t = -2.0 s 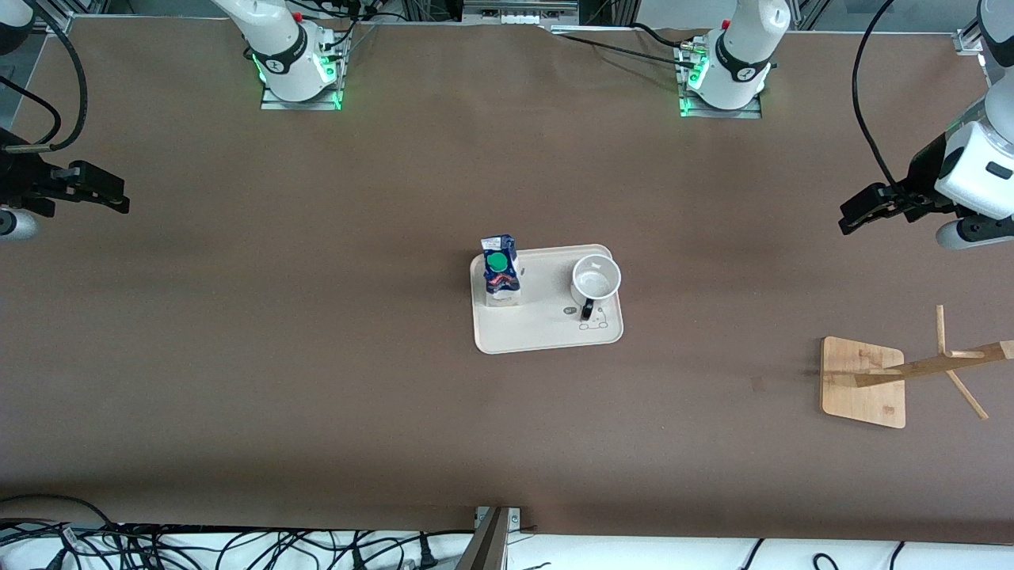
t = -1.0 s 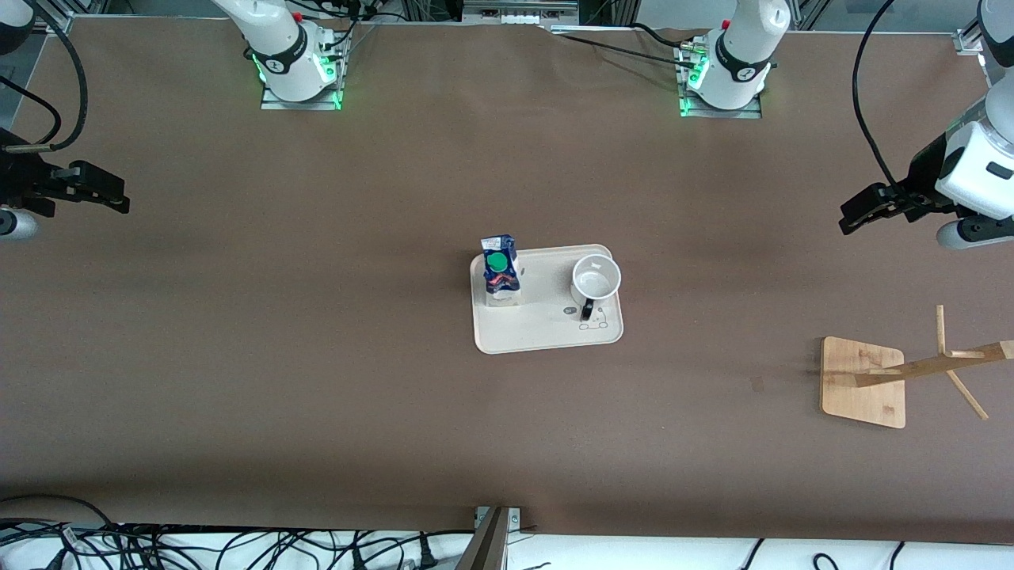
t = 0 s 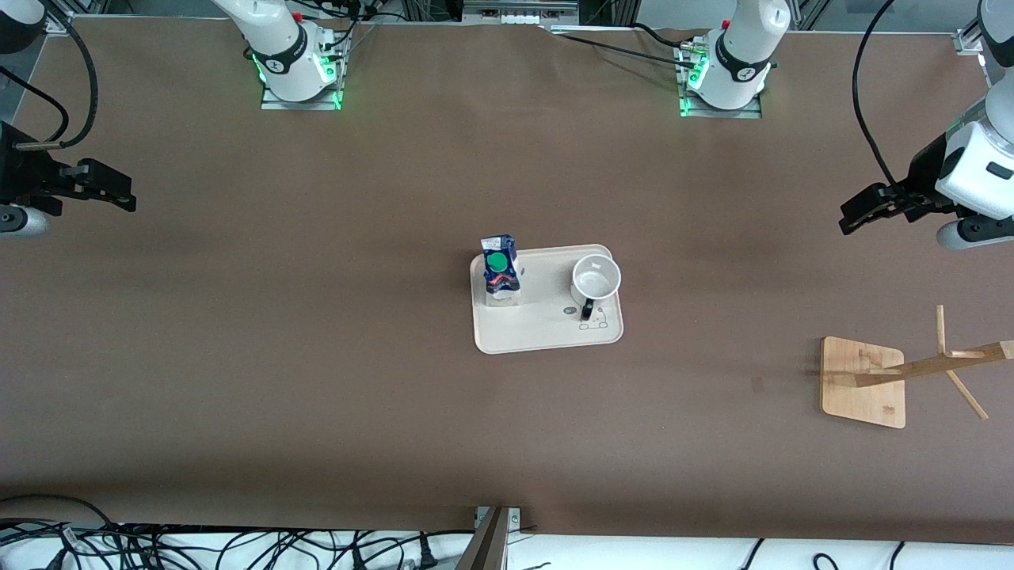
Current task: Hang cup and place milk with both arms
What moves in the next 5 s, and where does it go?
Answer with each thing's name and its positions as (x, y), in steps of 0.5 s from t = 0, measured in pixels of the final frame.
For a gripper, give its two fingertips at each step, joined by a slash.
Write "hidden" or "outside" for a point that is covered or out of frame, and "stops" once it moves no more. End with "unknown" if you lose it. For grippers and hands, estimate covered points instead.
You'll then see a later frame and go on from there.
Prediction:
robot's left gripper: (845, 228)/(904, 217) (845, 228)/(904, 217) (845, 228)/(904, 217) (846, 228)/(906, 217) (847, 229)/(906, 217) (845, 227)/(904, 216) (844, 226)/(903, 215) (846, 226)/(905, 215) (842, 225)/(902, 215) (820, 222)/(881, 215) (817, 222)/(877, 215)
robot's right gripper: (63, 209)/(131, 206) (112, 219)/(170, 213) (218, 258)/(270, 247) (311, 278)/(359, 261) (378, 288)/(427, 270) (415, 286)/(464, 273) (443, 283)/(491, 279) (477, 279)/(525, 275) stops

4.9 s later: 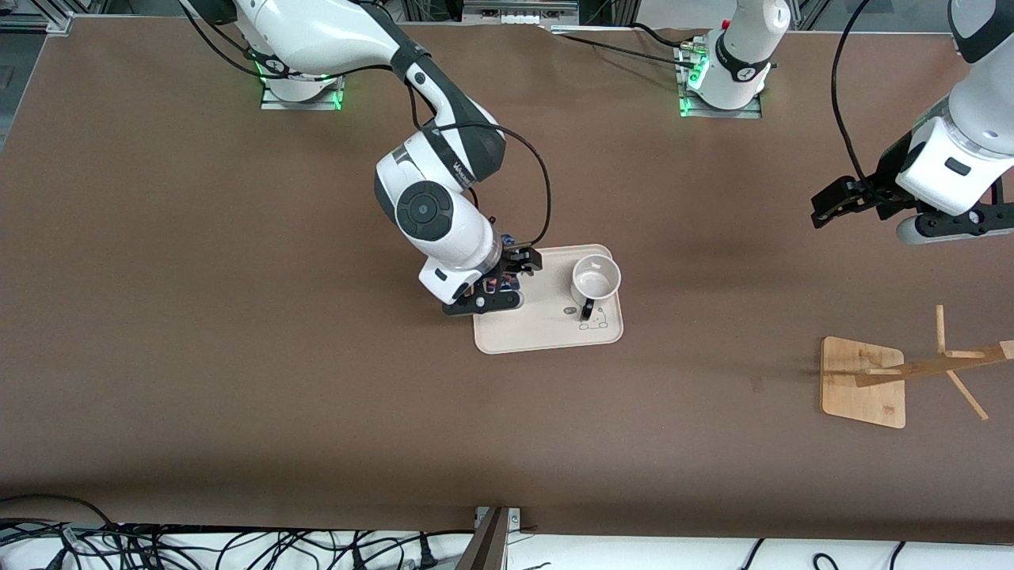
blue and white milk carton: (501, 271) (501, 271) (501, 271) (500, 271) (499, 272) (486, 270) (441, 263) (356, 261) (273, 261) (250, 250) (253, 250)
robot's left gripper: (817, 222)/(877, 215) (815, 222)/(875, 215) (816, 224)/(875, 217) (813, 227)/(872, 219) (797, 236)/(853, 229) (727, 234)/(782, 233) (653, 258)/(701, 255) (563, 256)/(607, 254) (557, 261)/(601, 264) (562, 263)/(589, 267) (576, 269)/(579, 270)
robot's right gripper: (482, 277)/(527, 272) (479, 276)/(524, 269) (482, 276)/(521, 270) (493, 278)/(508, 274) (487, 274)/(502, 270) (478, 269)/(494, 265) (428, 259)/(445, 255) (333, 252)/(352, 248) (232, 259)/(251, 253) stops

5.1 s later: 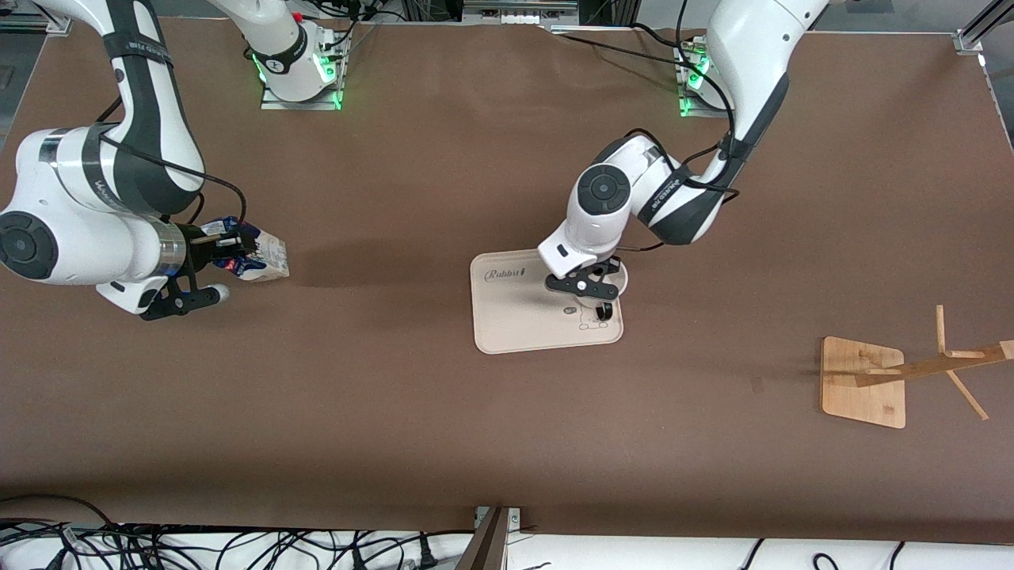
blue and white milk carton: (253, 252) (260, 255) (263, 260) (253, 274) stops
white smiley mug: (604, 283) (695, 315) (849, 317) (892, 319) (903, 334) (915, 349) (926, 364) (936, 376) (933, 371) stops
robot's left gripper: (579, 273)/(582, 273) (685, 300)/(689, 300) (836, 297)/(841, 297) (873, 297)/(878, 297) (887, 311)/(892, 311) (910, 311)/(915, 311) (923, 315)/(935, 317) (904, 310)/(960, 319) (870, 250)/(931, 256) (841, 210)/(903, 214) (858, 211)/(923, 213)
robot's right gripper: (230, 252)/(246, 249) (243, 256)/(258, 253) (246, 260)/(261, 256) (227, 269)/(256, 264) (210, 268)/(254, 259) (187, 267)/(235, 257) (97, 265)/(160, 254) (71, 246)/(136, 238) (75, 219)/(137, 216) (66, 211)/(129, 209) (64, 212)/(128, 209)

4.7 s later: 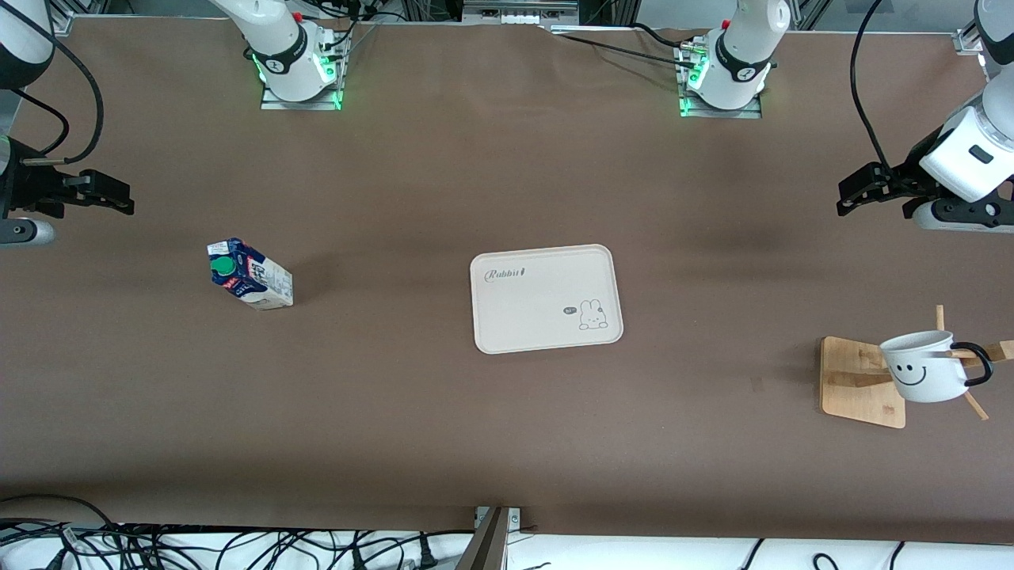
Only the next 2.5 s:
robot's left gripper: (842, 211)/(903, 213) (881, 207)/(948, 208) (884, 202)/(952, 203) (861, 187)/(927, 191) stops

